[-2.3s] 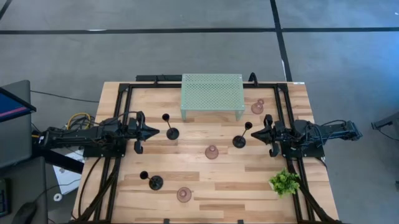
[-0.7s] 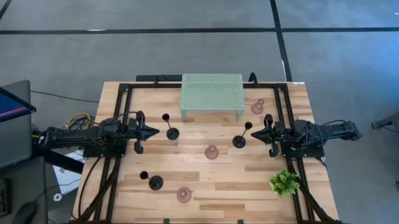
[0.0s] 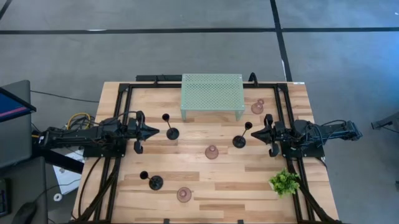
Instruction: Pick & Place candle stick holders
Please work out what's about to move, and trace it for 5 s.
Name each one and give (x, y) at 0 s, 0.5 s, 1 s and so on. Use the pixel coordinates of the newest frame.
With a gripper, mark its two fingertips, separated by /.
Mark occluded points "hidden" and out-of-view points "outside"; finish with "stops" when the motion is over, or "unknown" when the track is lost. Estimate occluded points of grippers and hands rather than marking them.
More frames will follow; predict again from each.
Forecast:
black candlestick holder: (171, 128) (171, 128) (171, 128) (171, 128) (171, 128) (171, 128) (171, 128) (171, 129) (171, 128) (172, 128) (179, 128)
robot's left gripper: (160, 131)/(160, 131) (162, 129)/(163, 130) (165, 126)/(166, 130) (168, 126)/(170, 132) (170, 125)/(172, 131) (171, 125)/(173, 131) (172, 126)/(173, 129) (173, 127)/(173, 128) (173, 127)/(173, 128) (174, 126)/(175, 127) (180, 125)/(180, 126)

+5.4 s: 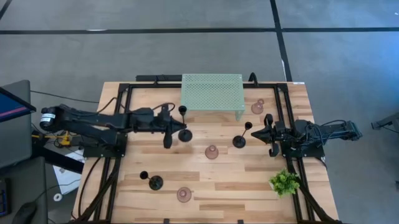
black candlestick holder: (184, 127) (192, 108) (201, 89) (209, 70) stops
robot's left gripper: (187, 124)/(187, 125) (197, 92)/(197, 93) (210, 76)/(210, 77) (211, 69)/(211, 70) (211, 69)/(211, 69) (212, 71)/(212, 72) (210, 69)/(211, 72) (209, 67)/(212, 73) (207, 65)/(211, 71) (189, 67)/(192, 75) (174, 95)/(174, 101)

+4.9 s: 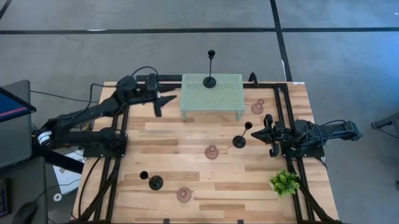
black candlestick holder: (242, 136) (242, 136) (242, 136) (242, 136) (242, 136) (242, 136) (242, 136) (242, 137) (242, 137) (241, 133) (240, 123)
robot's left gripper: (175, 90)/(176, 96) (174, 114)/(174, 115) (175, 127)/(175, 127) (175, 130)/(175, 130) stops
robot's right gripper: (252, 135)/(252, 135) (252, 135)/(252, 135) (251, 135)/(251, 135) (251, 135)/(251, 135) (251, 136)/(251, 135) (248, 137)/(248, 130) (247, 135)/(247, 129) (245, 134)/(245, 129) (242, 135)/(242, 130) (242, 132)/(242, 132) (243, 126)/(243, 126)

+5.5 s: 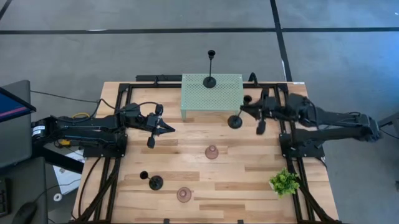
black candlestick holder: (239, 114) (234, 91) (229, 75) (230, 70) (230, 70) (231, 69) (232, 70) (233, 71) stops
robot's right gripper: (241, 107)/(241, 107) (236, 81)/(236, 81) (229, 64)/(229, 64) (229, 60)/(229, 60) (230, 59)/(230, 59) (230, 61)/(230, 61) (229, 61)/(229, 61) (232, 62)/(232, 62) (231, 62)/(231, 62) (231, 64)/(231, 62) (231, 63)/(234, 57)

